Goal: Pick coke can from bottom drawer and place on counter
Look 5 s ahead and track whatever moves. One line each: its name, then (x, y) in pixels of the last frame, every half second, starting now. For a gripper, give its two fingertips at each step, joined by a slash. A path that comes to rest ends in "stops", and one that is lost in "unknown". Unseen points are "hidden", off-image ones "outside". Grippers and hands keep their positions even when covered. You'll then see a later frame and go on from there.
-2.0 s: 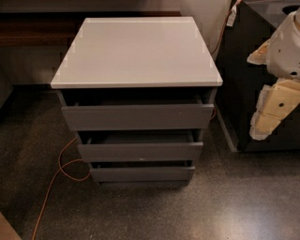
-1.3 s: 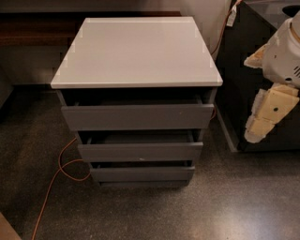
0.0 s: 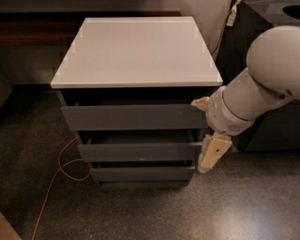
robot gripper: (191, 104)/(201, 171) (176, 119)/(185, 180) (171, 126)/(180, 184) (163, 138)/(168, 191) (155, 150)/(156, 198) (154, 155)/(151, 200) (153, 158)/(148, 201) (153, 159)/(148, 202) (153, 164)/(148, 205) (152, 170)/(148, 208) (153, 173)/(150, 210)

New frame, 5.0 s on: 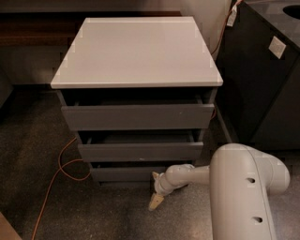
robot gripper: (153, 173)/(150, 210) (157, 169)/(155, 205) (158, 165)/(156, 200) (158, 163)/(155, 196) (158, 164)/(155, 194) (158, 164)/(154, 189) (157, 165)/(154, 179) (157, 166)/(156, 176) (157, 167)/(156, 175) stops

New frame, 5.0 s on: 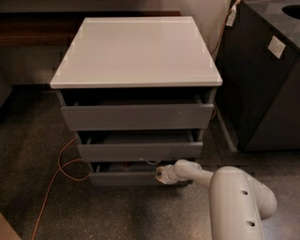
robot gripper: (157, 169)/(156, 176) (157, 169)/(156, 176) (157, 169)/(156, 176) (157, 169)/(156, 176) (157, 169)/(156, 176) (157, 169)/(156, 176) (156, 170)/(155, 177) (157, 170)/(155, 185) (158, 169)/(155, 204) (158, 170)/(155, 201) (157, 172)/(154, 190)

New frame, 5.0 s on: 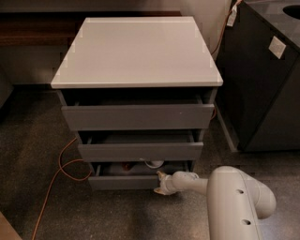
robot gripper: (157, 172)/(154, 190) (157, 173)/(155, 188) (157, 175)/(155, 187) (157, 176)/(156, 186) (157, 176)/(156, 186) (157, 176)/(156, 186) (156, 176)/(155, 192) (155, 176)/(154, 204) (150, 178)/(151, 213) (142, 182)/(146, 217) (137, 191)/(139, 207)

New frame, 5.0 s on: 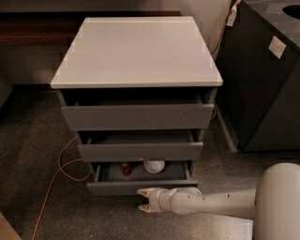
robot gripper: (137, 191)/(139, 207) (137, 193)/(138, 200) (139, 193)/(140, 196) (150, 184)/(150, 186) (157, 178)/(157, 181) (159, 175)/(160, 178) (160, 174)/(160, 177) (158, 175)/(159, 178) stops

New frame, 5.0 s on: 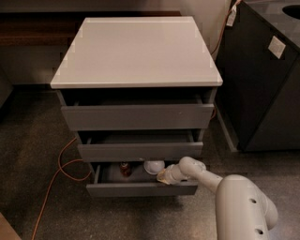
red coke can: (125, 168) (125, 169) (125, 170) (125, 170) (125, 171) (125, 171) (125, 172) (125, 172) (125, 172) (125, 173) (125, 175)
white bowl: (154, 166) (154, 167) (154, 167) (154, 168) (154, 169) (154, 169) (154, 170) (154, 170) (154, 170) (154, 170) (155, 172)
robot gripper: (157, 176)/(157, 179) (156, 177)/(156, 180) (155, 178)/(156, 180) (153, 179)/(154, 182) (153, 180)/(153, 182) (152, 180)/(153, 183) (151, 181)/(151, 184) (151, 181)/(152, 184) (150, 180)/(151, 183) (149, 181)/(150, 184) (147, 185)/(148, 188)

